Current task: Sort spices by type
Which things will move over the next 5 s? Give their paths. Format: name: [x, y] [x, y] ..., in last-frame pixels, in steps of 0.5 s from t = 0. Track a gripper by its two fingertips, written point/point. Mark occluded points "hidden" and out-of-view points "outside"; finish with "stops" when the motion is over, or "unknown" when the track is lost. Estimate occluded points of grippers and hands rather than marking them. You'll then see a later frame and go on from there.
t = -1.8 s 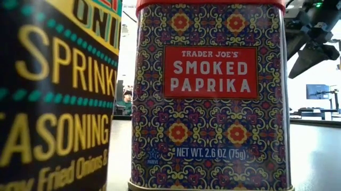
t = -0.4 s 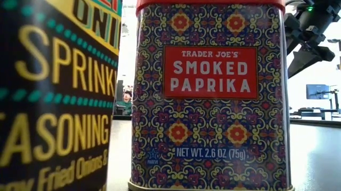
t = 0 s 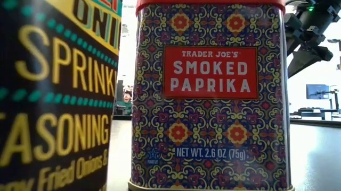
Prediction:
robot's left gripper: [44, 60]/[67, 57] [34, 81]/[64, 78] [25, 88]/[57, 87] [26, 93]/[49, 95] [45, 97]/[61, 96] [68, 92]/[86, 89] [109, 86]/[126, 86] [137, 66]/[152, 64] [168, 29]/[180, 21] outside outside
robot's right gripper: [270, 70]/[284, 78] [270, 70]/[284, 78] [270, 70]/[284, 78] [270, 70]/[284, 78] [271, 70]/[284, 78] [271, 70]/[283, 78] [274, 71]/[284, 78] [284, 71]/[291, 78] [287, 73]/[295, 80] [287, 74]/[298, 81] [291, 74]/[299, 80]

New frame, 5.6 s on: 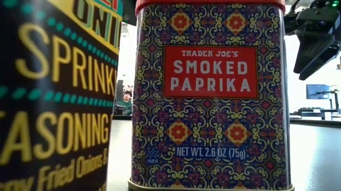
robot's left gripper: [160, 50]/[185, 33] [161, 72]/[195, 60] [165, 76]/[203, 65] [162, 72]/[207, 59] [137, 20]/[171, 3] outside outside [108, 11]/outside [83, 17]/outside [78, 25]/[57, 1] [77, 26]/[57, 1]
robot's right gripper: [295, 73]/[301, 80] [295, 73]/[301, 80] [296, 73]/[301, 80] [296, 73]/[301, 79] [297, 73]/[301, 79] [278, 22]/[277, 46] outside/[258, 0] outside/[206, 1] [182, 3]/[190, 33] [173, 2]/[185, 33] [167, 3]/[185, 41]

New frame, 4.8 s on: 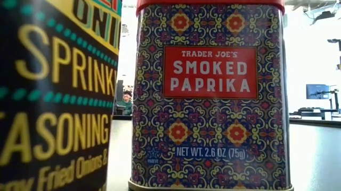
robot's left gripper: [77, 26]/[57, 1] [77, 26]/[56, 1] [77, 26]/[57, 1] [76, 29]/[55, 5] [76, 29]/[55, 5] [75, 32]/[54, 10] stops
robot's right gripper: [169, 5]/[184, 39] [174, 9]/[186, 45] [170, 22]/[188, 58] [173, 30]/[197, 70] [170, 52]/[195, 83] [169, 55]/[193, 84] [171, 58]/[191, 82] [175, 60]/[191, 80] [176, 54]/[189, 73] [189, 26]/[198, 48] outside

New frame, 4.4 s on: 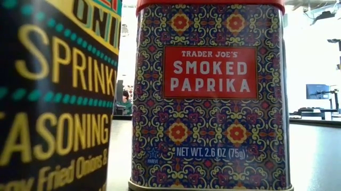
robot's left gripper: [75, 32]/[54, 9] [75, 32]/[54, 9] [77, 29]/[56, 6] [84, 24]/[66, 0] [83, 24]/[66, 1] [85, 25]/[68, 2] [85, 25]/[68, 2] [85, 25]/[68, 2] [86, 25]/[70, 3] stops
robot's right gripper: [182, 34]/[193, 56] outside/[235, 2] outside outside outside outside outside outside outside outside outside

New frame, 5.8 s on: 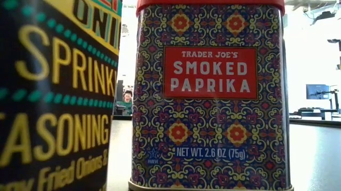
robot's left gripper: [85, 28]/[69, 6] [85, 28]/[69, 7] [84, 28]/[69, 7] [84, 28]/[69, 7] [84, 28]/[69, 7] [85, 28]/[69, 7] [85, 28]/[70, 7] [85, 29]/[70, 8] [85, 28]/[69, 8] [87, 26]/[67, 11] [88, 24]/[66, 13]
robot's right gripper: outside outside outside outside outside outside outside outside outside [235, 13]/[243, 42] [208, 31]/[226, 57]

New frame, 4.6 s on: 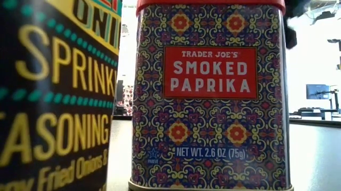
robot's left gripper: [88, 25]/[66, 12] [89, 23]/[66, 13] [101, 30]/[93, 23] [106, 36]/[102, 31] [107, 38]/[104, 34] [100, 36]/[99, 31] [93, 36]/[91, 30] stops
robot's right gripper: [219, 29]/[235, 58] [213, 32]/[232, 56] [241, 48]/[260, 59] [251, 62]/[267, 68] [256, 75]/[275, 78] [256, 89]/[277, 90] [258, 100]/[279, 99] [265, 101]/[281, 99] [263, 88]/[278, 88] [244, 27]/[253, 35] [218, 16]/[220, 27]

